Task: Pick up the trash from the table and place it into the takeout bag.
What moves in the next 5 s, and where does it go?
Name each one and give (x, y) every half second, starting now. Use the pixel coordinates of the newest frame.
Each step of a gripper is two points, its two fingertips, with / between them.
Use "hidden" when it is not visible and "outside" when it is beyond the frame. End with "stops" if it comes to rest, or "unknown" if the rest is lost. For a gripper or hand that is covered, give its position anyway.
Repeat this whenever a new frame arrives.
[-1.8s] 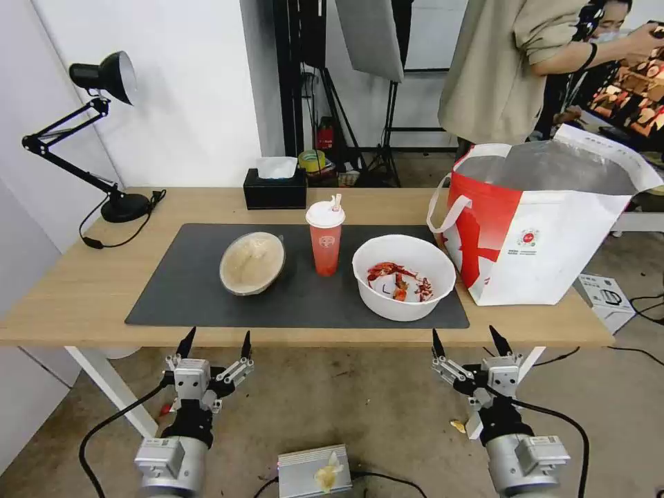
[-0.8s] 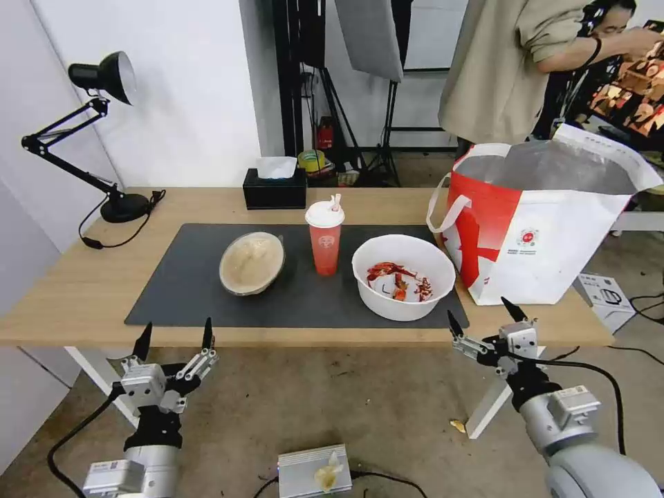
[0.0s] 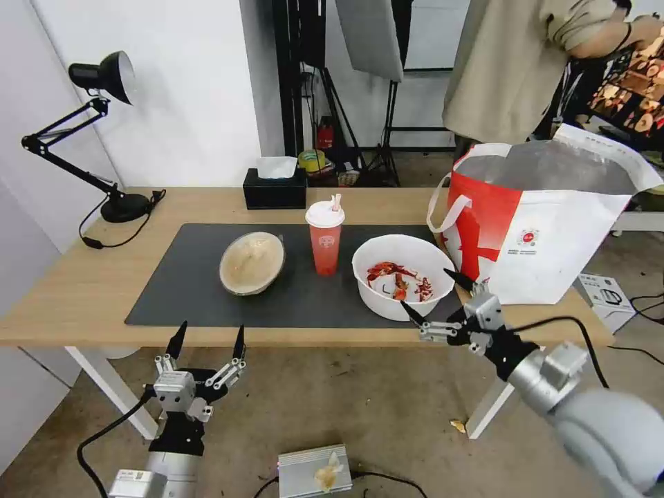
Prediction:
white plastic bowl with food scraps: (404, 277) (404, 277) (404, 277) (404, 277) (404, 277) (403, 276) (401, 273) (408, 268) (403, 267) (402, 268) (419, 260)
robot's left gripper: (184, 326)/(243, 329) (188, 329)/(246, 332) (184, 331)/(242, 334) (184, 334)/(241, 336) (183, 336)/(240, 338) (183, 336)/(239, 338) (183, 339)/(239, 339) stops
robot's right gripper: (446, 270)/(403, 302) (423, 247)/(386, 280) (396, 241)/(364, 267) (385, 252)/(356, 276) (382, 270)/(355, 295) (383, 273)/(357, 297) (382, 280)/(355, 304) (374, 286)/(361, 298) (368, 290)/(367, 291) (368, 286)/(368, 286) (382, 268)/(382, 269)

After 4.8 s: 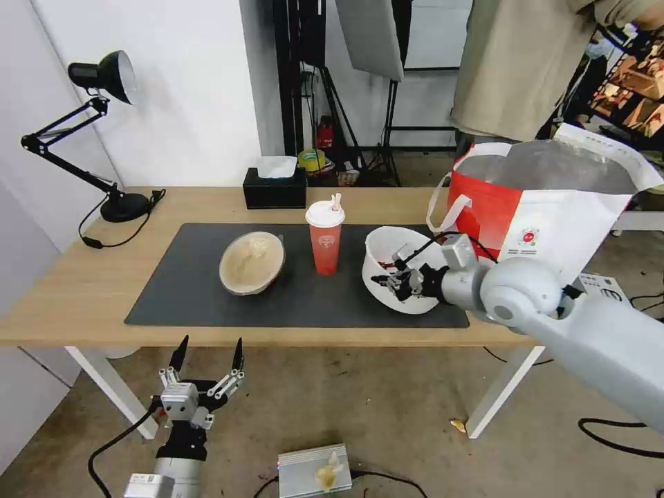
white plastic bowl with food scraps: (411, 270) (431, 245) (453, 215) (477, 182) (521, 144) (565, 107) (582, 99) (580, 110) (575, 120) (566, 128) (557, 137)
robot's left gripper: (186, 340)/(241, 342) (192, 340)/(247, 344) (194, 339)/(249, 344) (195, 341)/(250, 346) (196, 342)/(251, 347) (197, 340)/(252, 346) (200, 341)/(255, 348) (201, 340)/(256, 347) (201, 343)/(256, 350) (202, 345)/(256, 352) (205, 348)/(258, 355)
robot's right gripper: (374, 277)/(374, 277) (393, 258)/(393, 258) (414, 241)/(414, 241) (428, 204)/(428, 205) (469, 144)/(469, 144) (518, 115)/(518, 115) (527, 118)/(527, 118) (525, 129)/(525, 129) (521, 132)/(521, 132) (511, 140)/(511, 140) (508, 148)/(508, 148)

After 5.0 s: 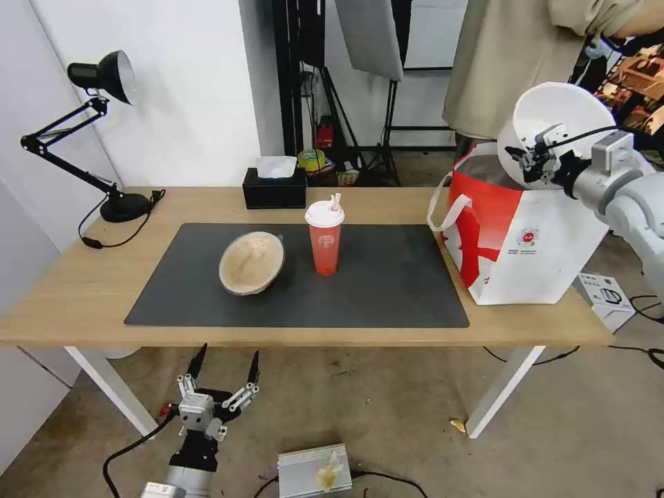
robot's left gripper: (205, 348)/(258, 355) (206, 349)/(259, 356) (207, 349)/(260, 356) (201, 351)/(255, 358) (195, 342)/(250, 350) (187, 332)/(244, 340) (175, 322)/(235, 328) (164, 316)/(226, 322) (161, 316)/(223, 323) (163, 317)/(226, 324) (171, 320)/(233, 329)
robot's right gripper: (508, 148)/(508, 148) (516, 145)/(497, 156) (532, 139)/(491, 163) (542, 129)/(497, 155) (531, 121)/(482, 143) (533, 149)/(480, 166) (526, 181)/(469, 198) (509, 233)/(455, 251) (493, 302)/(443, 322) (493, 326)/(441, 344) (493, 328)/(441, 345)

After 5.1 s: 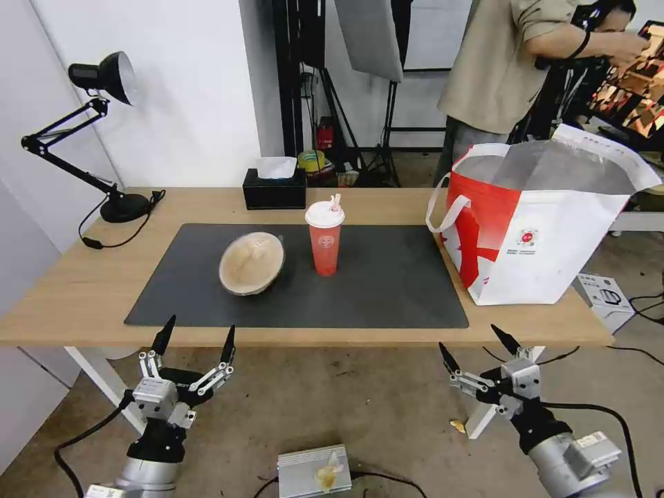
robot's left gripper: (172, 320)/(234, 329) (175, 322)/(235, 331) (187, 326)/(246, 337) (189, 328)/(248, 340) (190, 330)/(249, 342) (187, 334)/(246, 345) (181, 336)/(240, 346) (181, 339)/(239, 348) (179, 342)/(237, 350) stops
robot's right gripper: (493, 328)/(441, 345) (494, 323)/(443, 340) (481, 310)/(432, 329) (454, 290)/(412, 310) (433, 289)/(394, 311) (408, 273)/(372, 296) (384, 260)/(350, 282) (368, 251)/(336, 272) (350, 242)/(319, 263) stops

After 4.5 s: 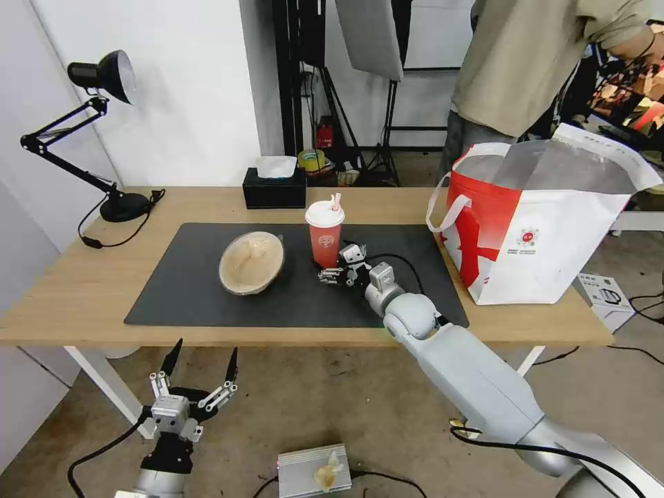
red drink cup with white lid: (326, 233) (327, 231) (329, 228) (331, 226) (335, 223) (332, 227) (338, 197) (343, 166) (390, 108) (471, 60) (525, 60)
robot's left gripper: (180, 343)/(237, 351) (181, 345)/(238, 352) (182, 346)/(238, 354) (181, 349)/(237, 356) (183, 349)/(239, 356) (184, 349)/(239, 357) (181, 348)/(237, 355) (183, 345)/(238, 353) (184, 343)/(239, 351) (193, 336)/(248, 346) (197, 334)/(252, 347)
robot's right gripper: (345, 241)/(314, 261) (347, 241)/(316, 259) (348, 241)/(317, 258) (348, 239)/(318, 254) (338, 242)/(325, 249) (333, 246)/(331, 248) (332, 242)/(330, 243) (339, 191)/(337, 192) (375, 141)/(373, 143) (462, 87)/(459, 89) (540, 82)/(538, 85)

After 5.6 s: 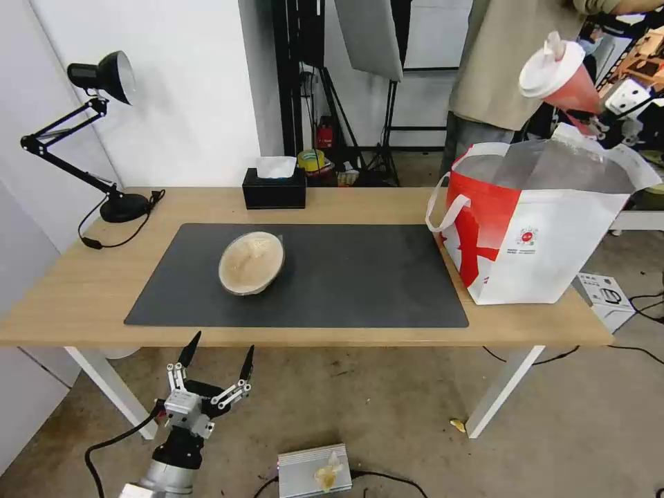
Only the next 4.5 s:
red drink cup with white lid: (564, 85) (572, 113) (559, 120) (546, 127) (533, 137) (524, 158) hidden hidden hidden hidden
robot's right gripper: (575, 109)/(573, 111) (589, 131)/(587, 134) (573, 133)/(572, 136) (563, 131)/(562, 133) (561, 147)/(560, 149) (558, 155)/(553, 166) (567, 142)/(549, 177) (576, 131)/(551, 177) (579, 107)/(536, 149) (573, 106)/(516, 132)

